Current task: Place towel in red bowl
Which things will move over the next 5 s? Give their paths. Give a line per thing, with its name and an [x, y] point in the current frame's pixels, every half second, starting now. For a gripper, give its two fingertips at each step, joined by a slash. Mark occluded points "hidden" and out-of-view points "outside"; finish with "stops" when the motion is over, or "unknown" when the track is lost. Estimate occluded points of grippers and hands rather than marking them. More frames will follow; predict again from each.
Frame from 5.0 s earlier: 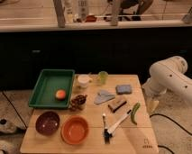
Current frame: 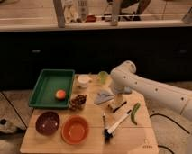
robot gripper: [117, 108]/[111, 102] [115, 107]/[109, 100] [114, 106]/[107, 99] [112, 105]/[105, 98] [111, 104]/[103, 97] [110, 103]/[103, 96] [109, 99]/[100, 91] [108, 97]/[99, 90] [107, 96]/[98, 89] [107, 99]/[98, 92] [107, 102]/[99, 96]

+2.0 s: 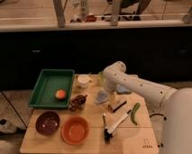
grey-blue towel: [104, 97] [104, 97] [104, 97] [104, 97] [104, 97] [104, 97] [104, 97] [101, 98] [99, 99] [97, 99] [94, 100]
robot gripper: [111, 104]/[103, 97] [110, 103]/[103, 96] [109, 99]/[100, 91] [108, 97]/[99, 90] [107, 96]/[98, 89] [107, 99]/[98, 92] [107, 102]/[99, 96] [105, 103]/[97, 96] [102, 103]/[95, 97] [99, 103]/[93, 98] [96, 103]/[91, 98]

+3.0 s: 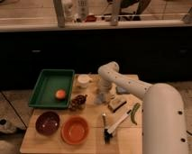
grey-blue towel: [104, 97] [101, 98] [99, 99] [97, 99] [94, 100] [92, 101] [90, 102] [87, 102] [85, 103] [83, 104] [80, 105]
robot gripper: [107, 102]/[99, 96] [105, 103]/[97, 96] [102, 103]/[95, 97] [99, 103]/[93, 98] [96, 103]/[91, 98] [94, 103]/[88, 99] [91, 104]/[86, 100] [88, 104]/[84, 100] [85, 104]/[82, 101] [83, 104]/[80, 102] [80, 104]/[78, 102]

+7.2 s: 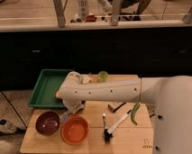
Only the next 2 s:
grey-blue towel: [71, 113] [68, 114] [65, 114] [65, 115] [68, 121]
robot gripper: [71, 114]/[69, 112] [68, 114]/[66, 113] [66, 114]/[64, 113] [66, 115]/[64, 113] [69, 121]/[67, 119]

